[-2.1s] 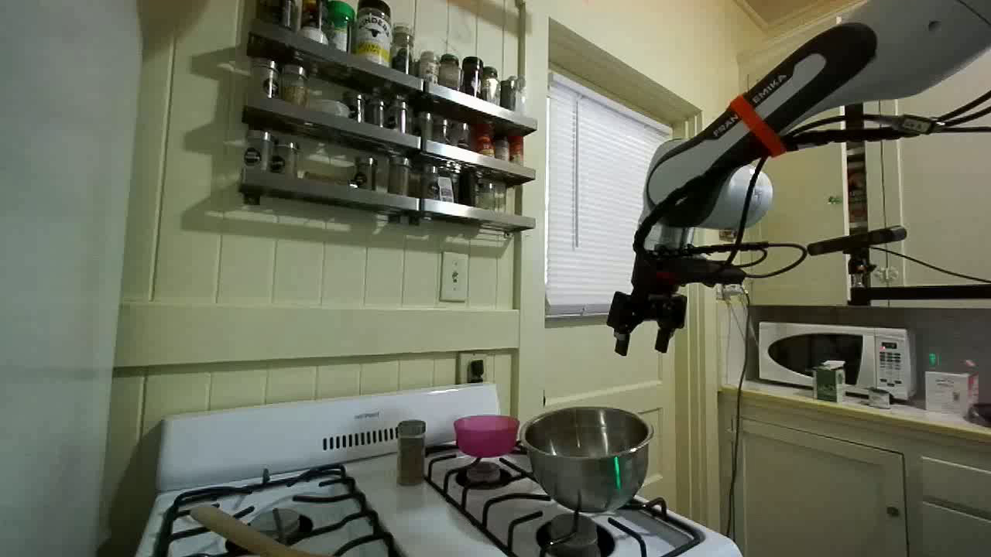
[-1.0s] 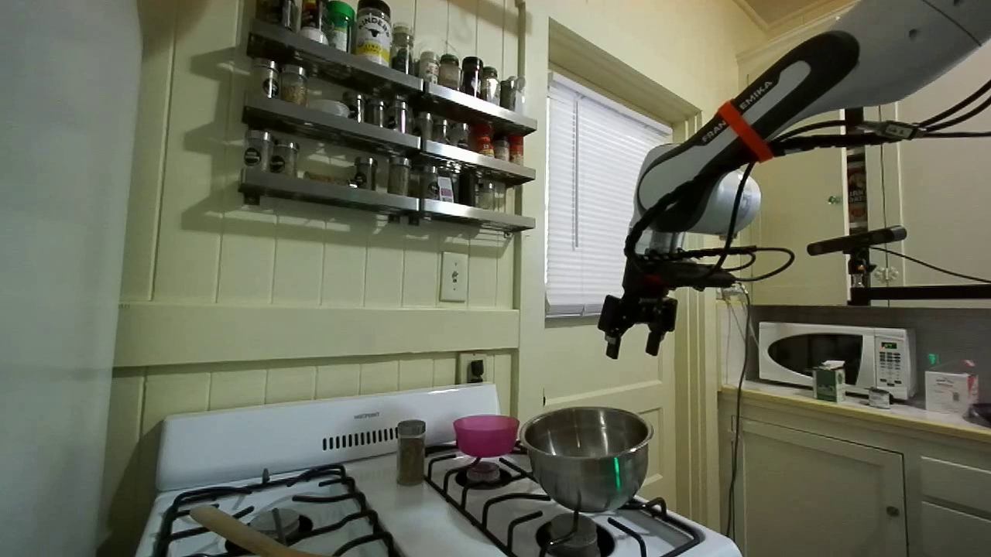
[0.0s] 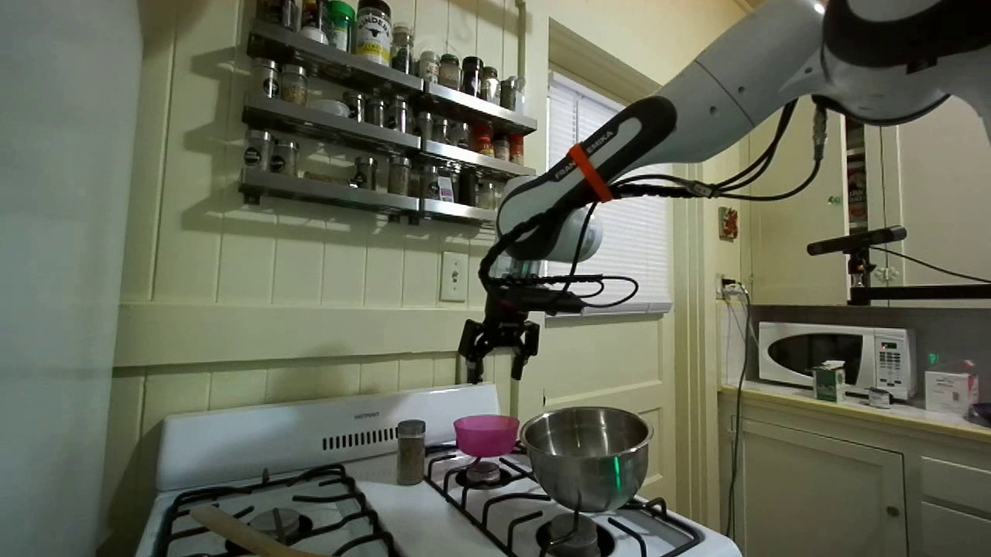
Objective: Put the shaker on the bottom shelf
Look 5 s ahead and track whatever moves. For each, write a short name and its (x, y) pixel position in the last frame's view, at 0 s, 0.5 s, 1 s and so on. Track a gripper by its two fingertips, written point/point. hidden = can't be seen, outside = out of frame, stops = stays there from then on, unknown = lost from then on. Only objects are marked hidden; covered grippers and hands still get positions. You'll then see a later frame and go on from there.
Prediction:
gripper: (514, 379)/(475, 383) (463, 403)/(420, 411) (462, 400)/(420, 409) (444, 396)/(403, 406) (423, 404)/(378, 413) (418, 420)/(371, 428) (423, 434)/(375, 443) (431, 441)/(381, 452) (432, 438)/(383, 448) (428, 442)/(377, 452) (427, 442)/(374, 453)

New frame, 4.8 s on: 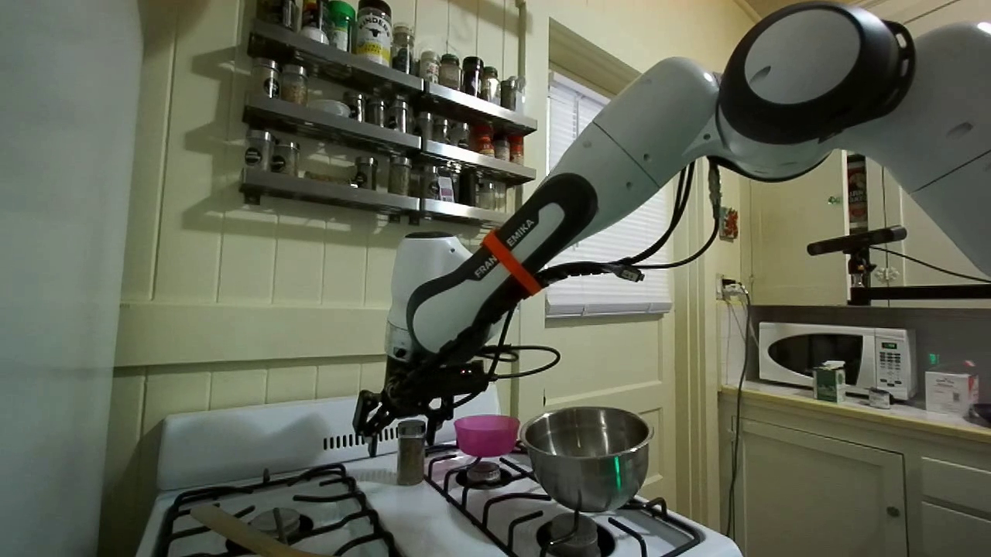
glass spice shaker: (410, 453) (410, 453) (410, 453) (414, 453) (415, 453) (415, 448) (412, 444) (404, 417) (406, 362) (435, 323) (465, 283)
gripper: (427, 441)/(374, 453) (432, 442)/(379, 454) (435, 447)/(385, 459) (433, 452)/(399, 462) (446, 442)/(402, 460) (430, 440)/(403, 452) (427, 439)/(401, 450) (420, 416)/(394, 427) (422, 359)/(393, 368) (480, 276)/(451, 285) (481, 282)/(452, 291)

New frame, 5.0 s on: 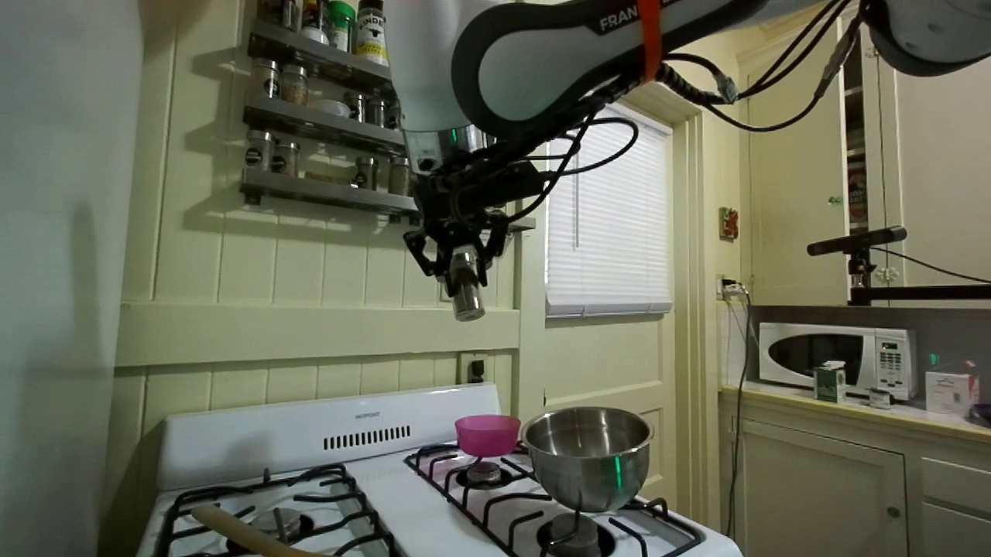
glass spice shaker: (465, 283) (503, 248) (542, 214) (569, 190) (570, 185) (556, 179) (537, 182) (536, 185) (535, 188) (532, 191) (525, 194)
gripper: (481, 282)/(452, 291) (539, 237)/(513, 248) (585, 195)/(561, 205) (581, 187)/(559, 195) (585, 181)/(564, 190) (566, 178)/(547, 184) (545, 185)/(527, 189) (545, 190)/(526, 194) (547, 191)/(528, 194) (544, 196)/(526, 198) (538, 196)/(520, 198)

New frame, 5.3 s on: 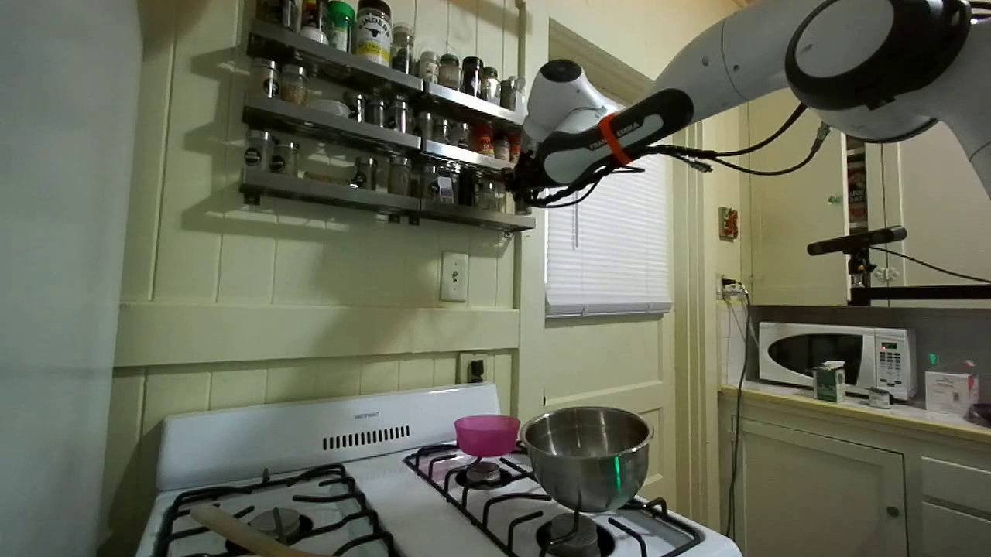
gripper: (533, 196)/(516, 198) (524, 199)/(507, 200) (517, 200)/(500, 201) (516, 203)/(498, 205) (527, 192)/(505, 196) (531, 184)/(510, 186) (525, 196)/(525, 196) (523, 207)/(523, 207) (522, 208)/(522, 208) (522, 210)/(521, 210) (513, 215)/(513, 215)

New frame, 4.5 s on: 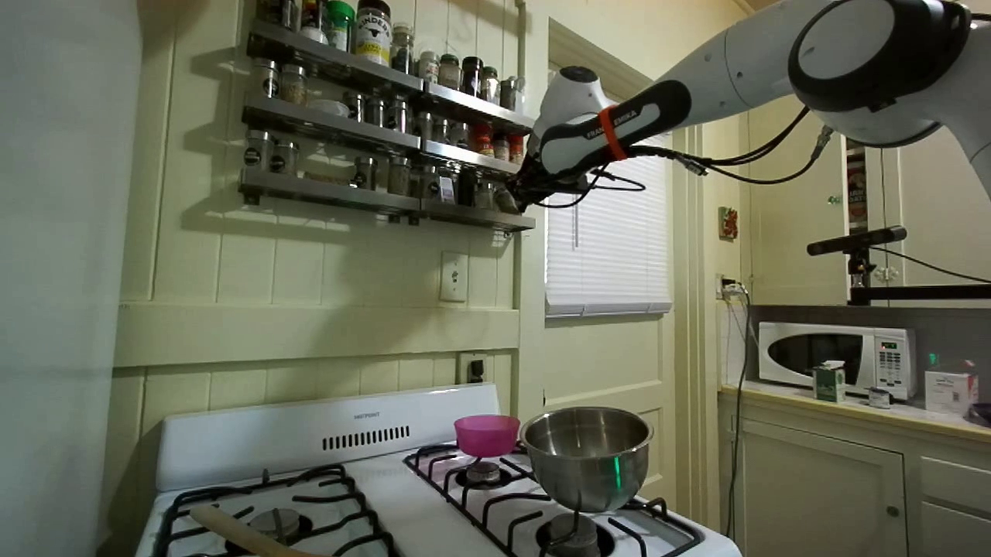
gripper: (521, 210)/(521, 210) (513, 215)/(513, 215) (512, 208)/(511, 208) (502, 197)/(502, 197) (504, 205)/(504, 205) (510, 200)/(504, 199) (523, 195)/(510, 193) (524, 201)/(503, 197) (516, 204)/(497, 200) (512, 208)/(492, 204) (508, 208)/(493, 205)

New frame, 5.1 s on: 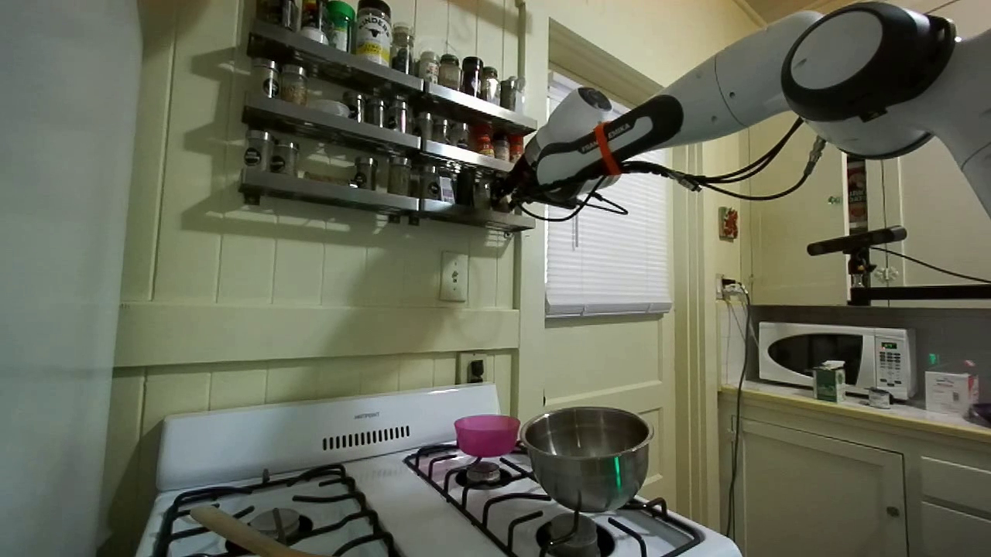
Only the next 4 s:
gripper: (508, 207)/(493, 204) (514, 200)/(498, 199) (511, 199)/(494, 200) (510, 203)/(492, 204) (515, 202)/(497, 205) (533, 196)/(497, 199) (541, 181)/(504, 184) (544, 187)/(505, 184) (550, 189)/(514, 183)

